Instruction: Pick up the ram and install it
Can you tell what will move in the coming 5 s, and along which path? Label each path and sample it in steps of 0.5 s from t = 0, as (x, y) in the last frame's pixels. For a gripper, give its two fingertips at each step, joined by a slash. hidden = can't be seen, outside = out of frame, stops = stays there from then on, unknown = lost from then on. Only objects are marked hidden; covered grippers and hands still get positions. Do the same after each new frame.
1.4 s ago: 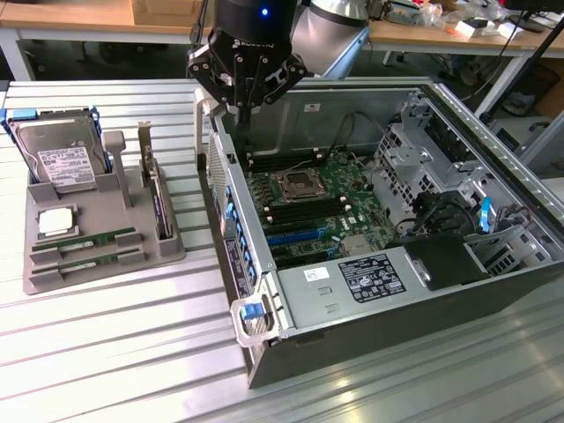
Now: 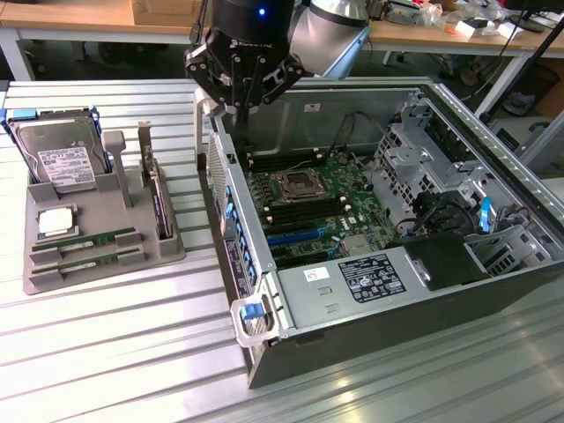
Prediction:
gripper: (242, 127)/(242, 127) (241, 127)/(241, 127) (240, 127)/(240, 127) (239, 127)/(238, 127) (236, 127)/(236, 127) (235, 127)/(235, 127) (233, 128)/(233, 128) (230, 128)/(230, 128) (229, 128)/(228, 128) stops

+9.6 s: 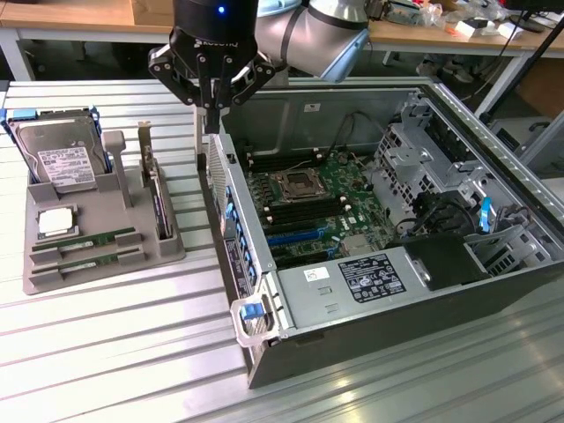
gripper: (215, 129)/(215, 129) (214, 129)/(213, 129) (212, 129)/(212, 129) (208, 129)/(208, 129) (204, 129)/(204, 129) (199, 130)/(199, 130) (194, 130)/(194, 130) (191, 130)/(191, 130) (187, 130)/(187, 130) (185, 130)/(185, 130) (182, 131)/(182, 131)

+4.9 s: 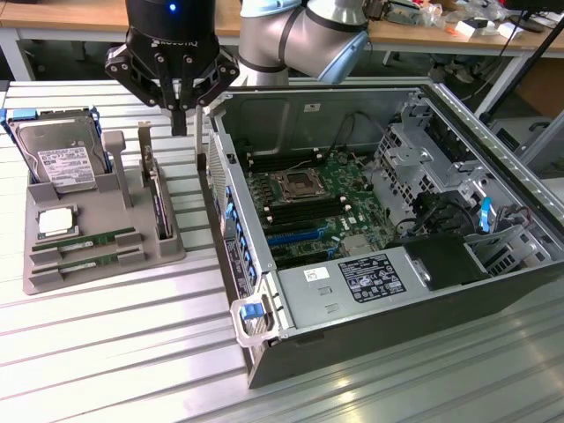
gripper: (183, 131)/(183, 131) (180, 131)/(180, 131) (177, 131)/(177, 131) (174, 131)/(174, 131) (169, 131)/(169, 131) (163, 132)/(163, 132) (155, 132)/(155, 132) (148, 133)/(148, 133) (142, 133)/(142, 133) (136, 134)/(135, 134) (130, 135)/(130, 135)

